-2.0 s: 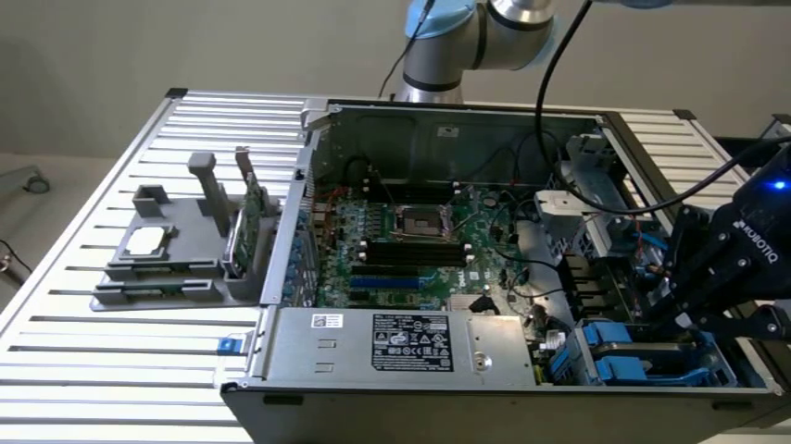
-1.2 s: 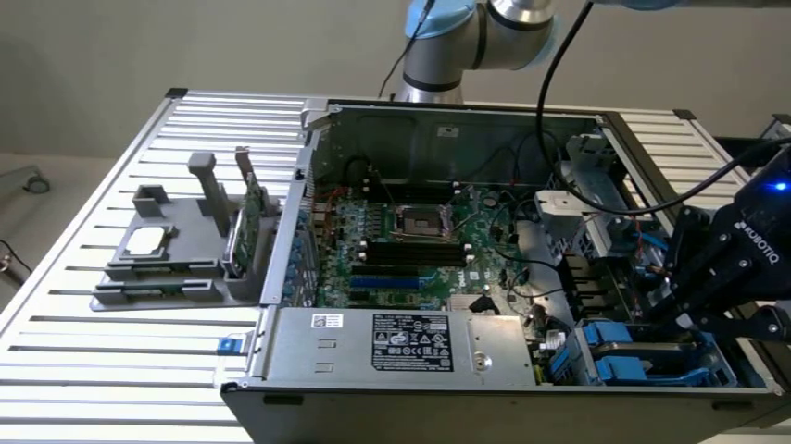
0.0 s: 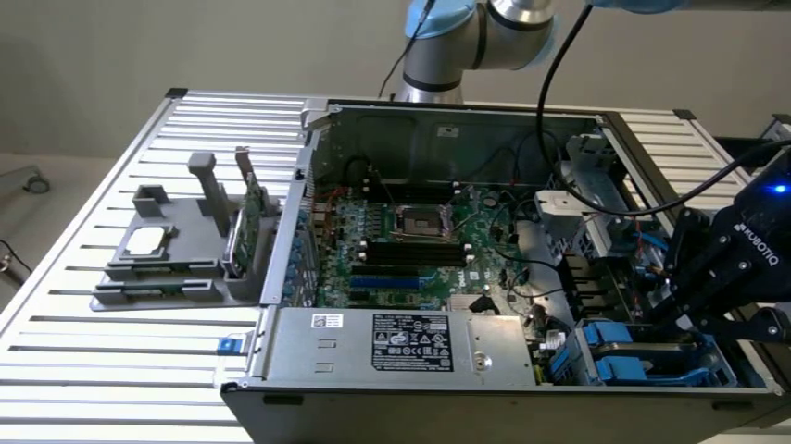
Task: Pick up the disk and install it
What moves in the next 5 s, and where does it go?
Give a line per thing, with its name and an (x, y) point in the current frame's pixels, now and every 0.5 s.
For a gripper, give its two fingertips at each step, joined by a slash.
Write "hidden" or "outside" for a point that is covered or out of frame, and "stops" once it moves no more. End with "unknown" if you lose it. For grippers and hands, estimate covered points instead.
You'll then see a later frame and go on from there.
gripper: (661, 330)/(658, 323) (661, 330)/(658, 323) (665, 337)/(655, 317) (672, 346)/(651, 307) (681, 354)/(650, 295) (685, 355)/(651, 290) (688, 352)/(653, 287) (685, 347)/(655, 292) (676, 335)/(659, 303) (672, 326)/(663, 310) (674, 324)/(665, 307)

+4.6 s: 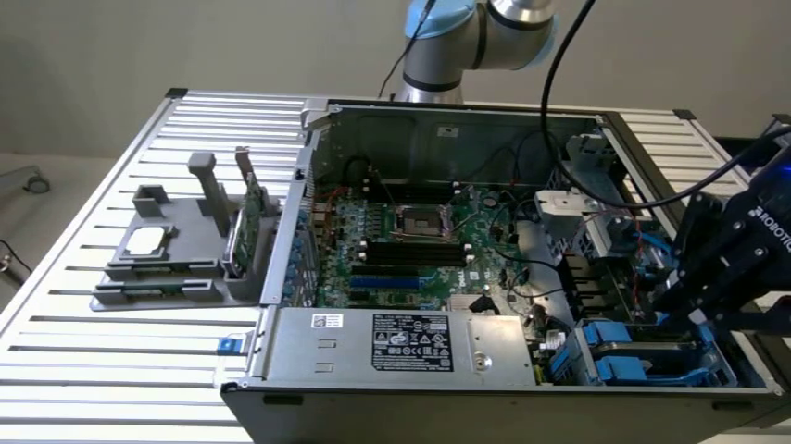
gripper: (672, 326)/(664, 309) (674, 323)/(665, 307) (677, 319)/(668, 303) (683, 313)/(673, 296) (678, 310)/(669, 293) (671, 308)/(662, 291) (659, 307)/(650, 290) (649, 305)/(640, 288) (642, 297)/(634, 281) stops

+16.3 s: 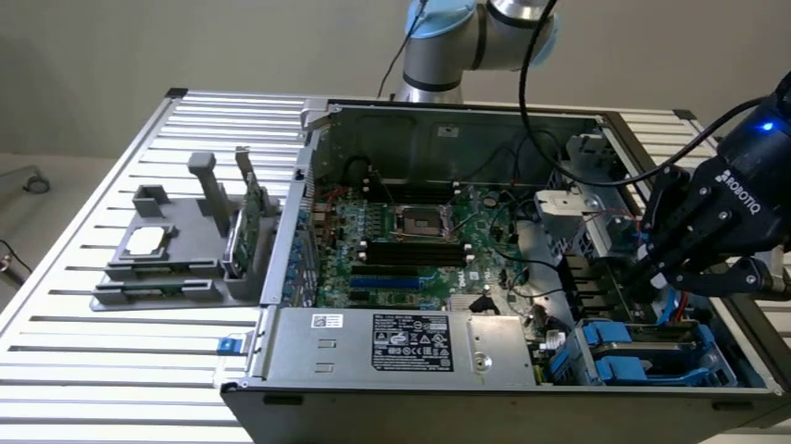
gripper: (634, 292)/(631, 287) (637, 295)/(635, 290) (639, 300)/(636, 295) (640, 305)/(638, 300) (641, 310)/(639, 305) (643, 311)/(640, 306) (645, 313)/(642, 307) (645, 316)/(642, 310) stops

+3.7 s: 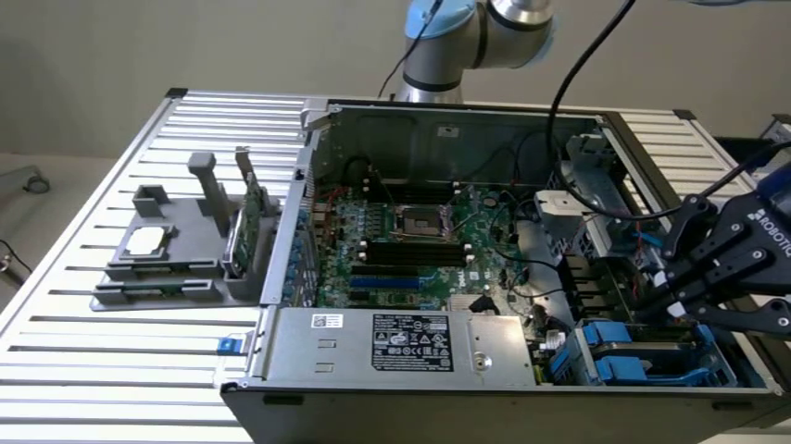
gripper: (646, 316)/(643, 311) (647, 318)/(644, 312) (647, 320)/(644, 314) (644, 321)/(642, 315) (643, 321)/(640, 315) (643, 321)/(640, 315) (643, 318)/(640, 312) (648, 309)/(645, 303) (654, 301)/(651, 295) (657, 300)/(650, 286) (652, 302)/(642, 281)

